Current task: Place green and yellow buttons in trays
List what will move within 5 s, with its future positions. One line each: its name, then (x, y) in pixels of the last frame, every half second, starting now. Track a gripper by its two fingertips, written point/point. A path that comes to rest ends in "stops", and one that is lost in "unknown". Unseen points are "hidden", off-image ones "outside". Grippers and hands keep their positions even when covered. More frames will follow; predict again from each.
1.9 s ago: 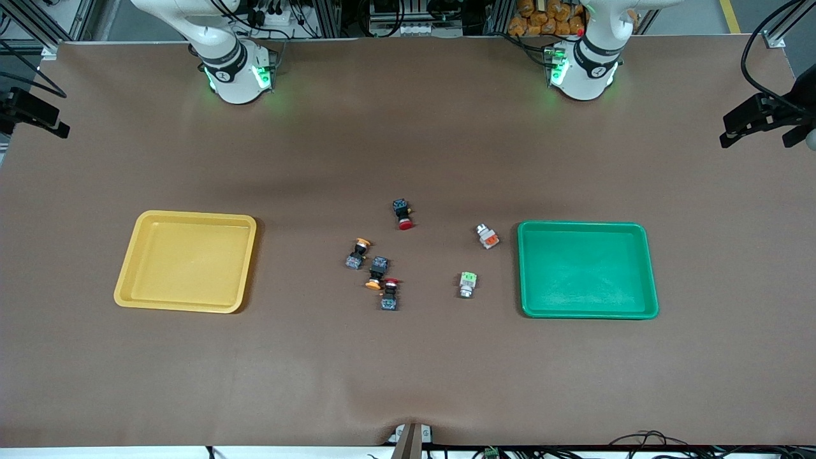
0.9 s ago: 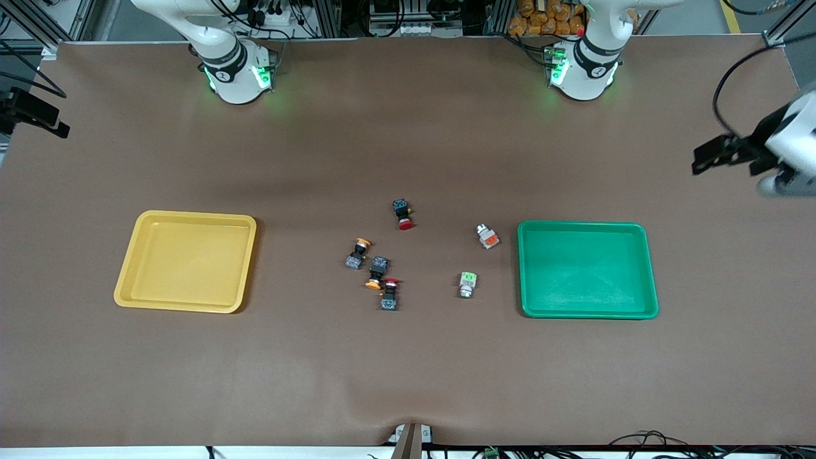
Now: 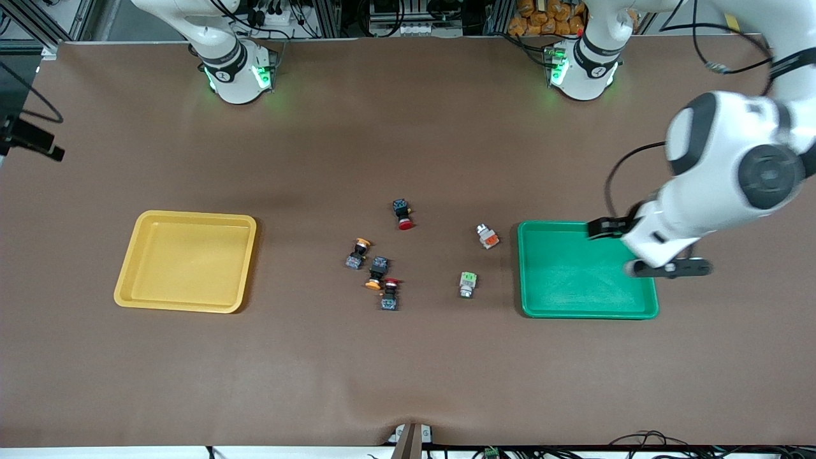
white button with orange block: (487, 236) (487, 236) (487, 236) (487, 236) hidden hidden (523, 241) (567, 261) (554, 266) (555, 269) hidden
robot's left gripper: (594, 237)/(638, 236) (514, 251)/(552, 243) (485, 252)/(518, 242) (476, 248)/(506, 237) (467, 249)/(495, 238) (476, 247)/(489, 242) (515, 253)/(529, 247) (563, 272)/(578, 269) (548, 274)/(568, 270) (538, 281)/(572, 275) (506, 283)/(542, 286)
robot's right gripper: (11, 151)/(62, 156) outside/(36, 192) (19, 213)/(66, 220) (78, 241)/(121, 251) (163, 260)/(203, 273) (277, 267)/(310, 278) (316, 251)/(347, 264) (341, 246)/(371, 256) (344, 243)/(374, 252) (333, 246)/(363, 257) (336, 244)/(366, 255)

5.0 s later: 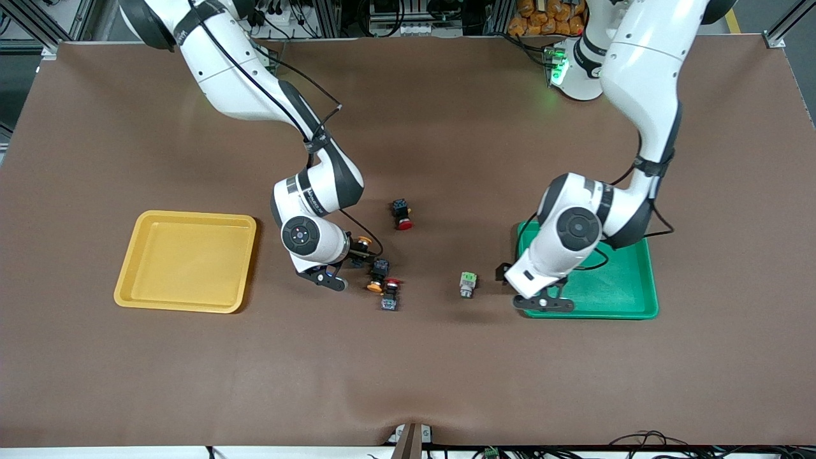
white button with green block: (468, 284) hidden hidden hidden hidden hidden hidden hidden (588, 287) stops
yellow-capped black button: (360, 251) (355, 251) (328, 255) (267, 262) (199, 265) (189, 265) hidden hidden (203, 263) stops
robot's left gripper: (505, 284)/(540, 287) (478, 293)/(511, 301) (463, 298)/(497, 308) (449, 288)/(477, 295) (464, 292)/(478, 295) (523, 295)/(539, 298) (590, 290)/(605, 293) (580, 287)/(599, 291) (576, 288)/(611, 295) (589, 297)/(626, 304) (619, 286)/(663, 293)
robot's right gripper: (336, 244)/(366, 255) (347, 248)/(360, 253) (335, 254)/(348, 259) (237, 265)/(251, 268) (156, 264)/(171, 264) (152, 268)/(179, 267) (229, 288)/(262, 280) (302, 277)/(335, 279) (350, 263)/(381, 270) (368, 260)/(399, 264) (365, 269)/(397, 272)

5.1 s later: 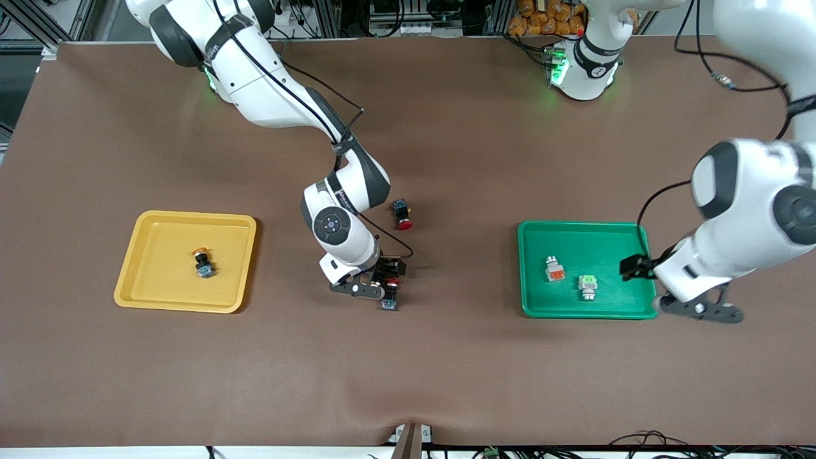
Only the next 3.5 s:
yellow-capped black button: (380, 273) (383, 274) (356, 287) (260, 292) (191, 268) (175, 262) stops
robot's left gripper: (627, 278)/(672, 285) (668, 210)/(720, 217) (701, 143)/(759, 147) (722, 125)/(782, 127) (722, 126)/(781, 128) (717, 129)/(775, 131) (715, 133)/(773, 135) (713, 135)/(770, 137)
robot's right gripper: (365, 269)/(397, 273) (373, 272)/(390, 275) (352, 280)/(366, 283) (261, 285)/(276, 290) (189, 265)/(203, 266) (149, 255)/(167, 255) (104, 248)/(141, 246) (63, 191)/(107, 189)

